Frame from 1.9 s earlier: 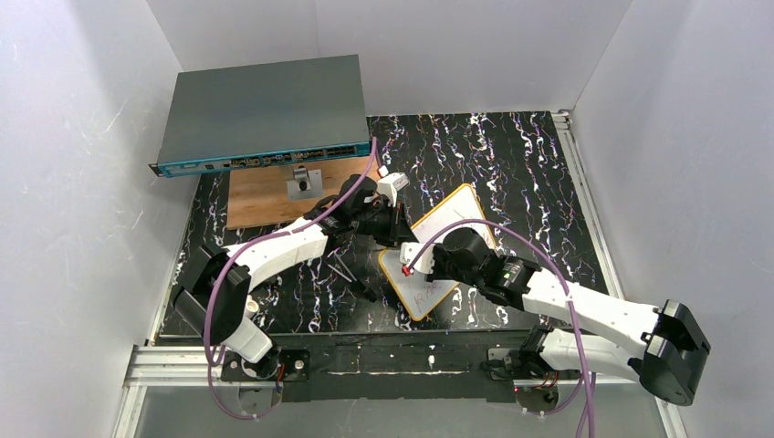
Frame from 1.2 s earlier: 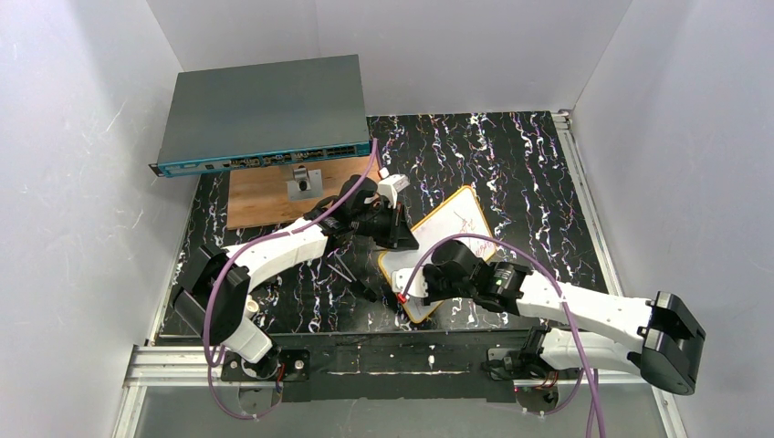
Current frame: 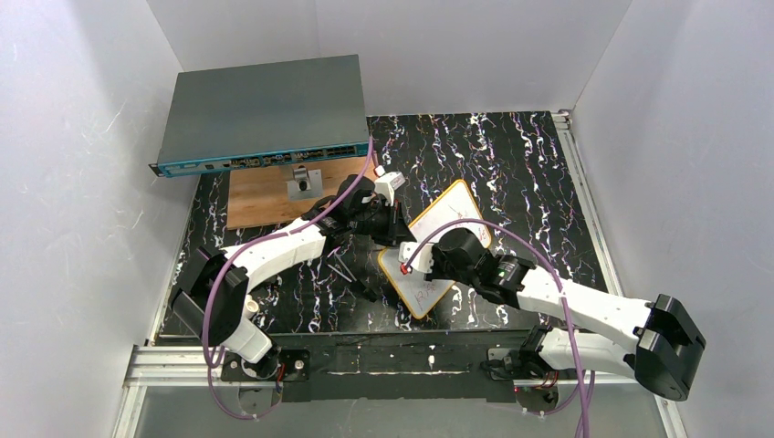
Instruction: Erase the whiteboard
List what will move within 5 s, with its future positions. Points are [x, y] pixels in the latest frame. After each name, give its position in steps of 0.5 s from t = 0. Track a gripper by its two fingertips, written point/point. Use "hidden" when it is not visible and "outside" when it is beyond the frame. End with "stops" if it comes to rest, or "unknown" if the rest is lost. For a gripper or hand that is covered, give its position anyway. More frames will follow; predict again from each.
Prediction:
yellow-framed whiteboard: [435, 248] [435, 253] [435, 253] [435, 254] [427, 253] [420, 252] [412, 256] [407, 257] stops
green and black eraser: hidden hidden hidden hidden hidden [434, 260] [427, 271] [422, 280] [425, 276] [424, 281] [420, 294]
robot's left gripper: [416, 242]/[417, 243] [414, 247]/[416, 247] [416, 249]/[417, 249] [414, 248]/[416, 248] [408, 251]/[410, 251] [400, 250]/[402, 251] [392, 257]/[394, 257] [389, 256]/[391, 256] stops
robot's right gripper: [437, 251]/[437, 251] [431, 268]/[431, 268] [440, 260]/[440, 260] [439, 267]/[439, 267] [429, 275]/[429, 275] [434, 256]/[434, 256] [420, 276]/[420, 276] [420, 269]/[420, 269] [423, 270]/[423, 270] [416, 284]/[416, 284] [424, 270]/[424, 270]

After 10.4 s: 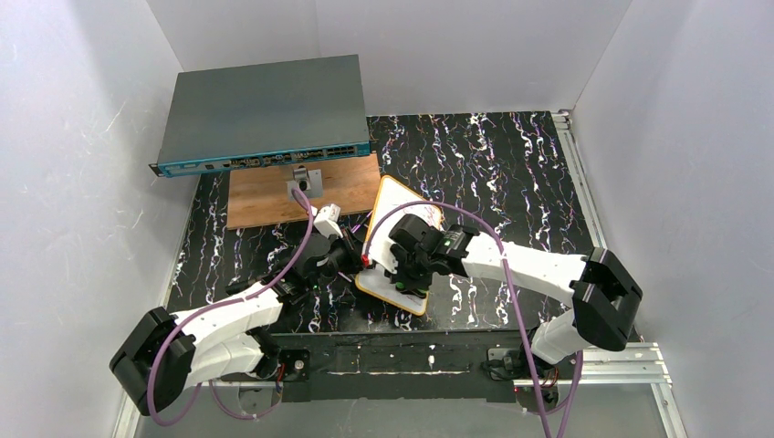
yellow-framed whiteboard: [399, 244] [399, 246] [399, 249] [398, 250] [398, 249] [404, 258] [407, 261] [406, 259] [404, 256] stops
green and black eraser: [411, 288] [407, 287] [415, 297] [417, 297] [407, 282] [425, 249] [421, 251] [414, 259] [417, 256] [411, 273] [422, 260]
robot's right gripper: [407, 284]/[407, 284] [402, 283]/[402, 283] [413, 295]/[413, 295] [413, 294]/[413, 294] [401, 274]/[401, 274] [436, 222]/[436, 222] [413, 253]/[413, 253] [426, 237]/[426, 237] [411, 256]/[411, 256] [420, 246]/[420, 246] [409, 266]/[409, 266]

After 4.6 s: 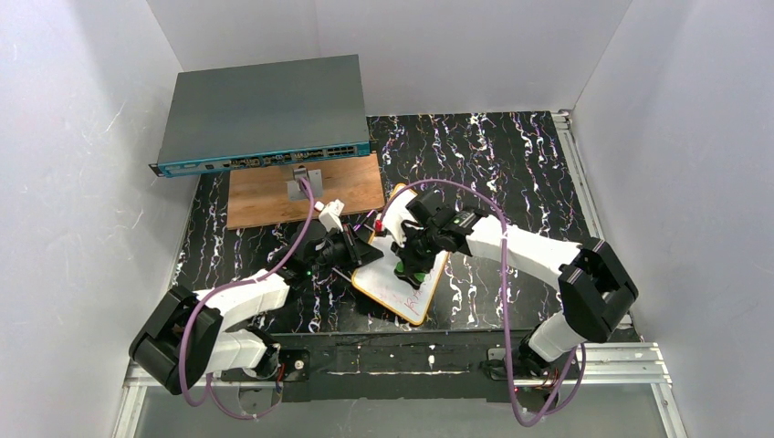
yellow-framed whiteboard: [402, 254] [402, 252] [403, 252] [406, 252] [412, 251] stops
green and black eraser: [410, 275] [424, 258] [419, 268] [434, 246] [439, 238] [439, 238] [440, 238] [440, 240] [442, 251] [446, 258] [448, 262]
robot's right gripper: [406, 270]/[406, 270] [422, 254]/[422, 254] [422, 253]/[422, 253] [425, 246]/[425, 246] [438, 232]/[438, 232] [437, 230]/[437, 230] [431, 236]/[431, 236] [444, 233]/[444, 233] [441, 244]/[441, 244] [445, 257]/[445, 257] [450, 250]/[450, 250]

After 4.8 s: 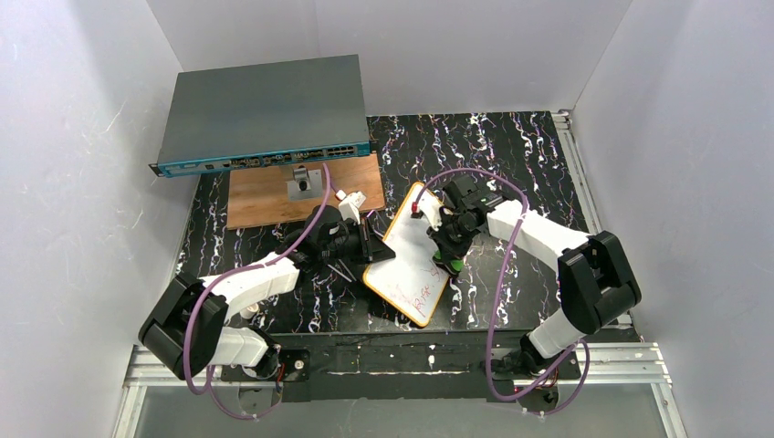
yellow-framed whiteboard: [414, 254] [413, 257] [413, 259] [413, 260] [417, 266] stops
green and black eraser: [449, 263] [448, 261] [448, 259] [446, 257] [443, 255] [444, 254] [443, 250] [448, 240] [446, 245] [452, 243] [452, 237]
robot's right gripper: [445, 258]/[445, 258] [449, 251]/[449, 251] [443, 253]/[443, 253] [443, 253]/[443, 253] [440, 251]/[440, 251] [440, 251]/[440, 251] [441, 246]/[441, 246] [447, 233]/[447, 233] [449, 234]/[449, 234] [460, 231]/[460, 231] [445, 237]/[445, 237]

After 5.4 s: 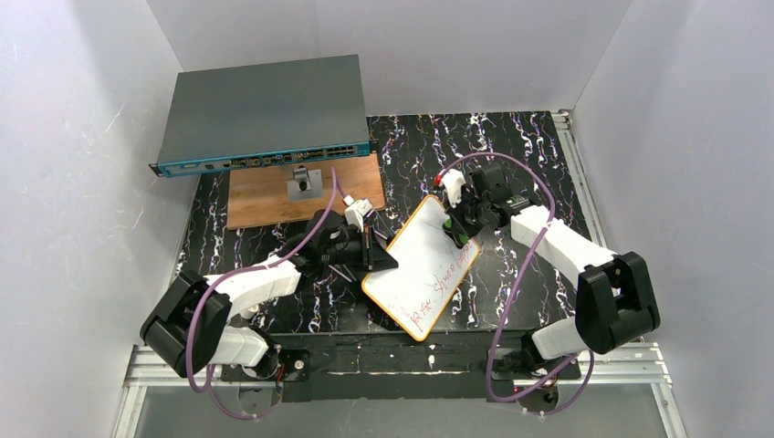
green and black eraser: [456, 232] [456, 240] [457, 247] [458, 253] [460, 255] [464, 253] [463, 256] [462, 250] [461, 240] [455, 236] [455, 237]
robot's right gripper: [454, 228]/[454, 228] [455, 237]/[455, 237] [450, 246]/[450, 246] [459, 248]/[459, 248] [467, 245]/[467, 245] [458, 255]/[458, 255] [458, 255]/[458, 255] [467, 238]/[467, 238] [458, 240]/[458, 240] [452, 232]/[452, 232] [464, 226]/[464, 226]

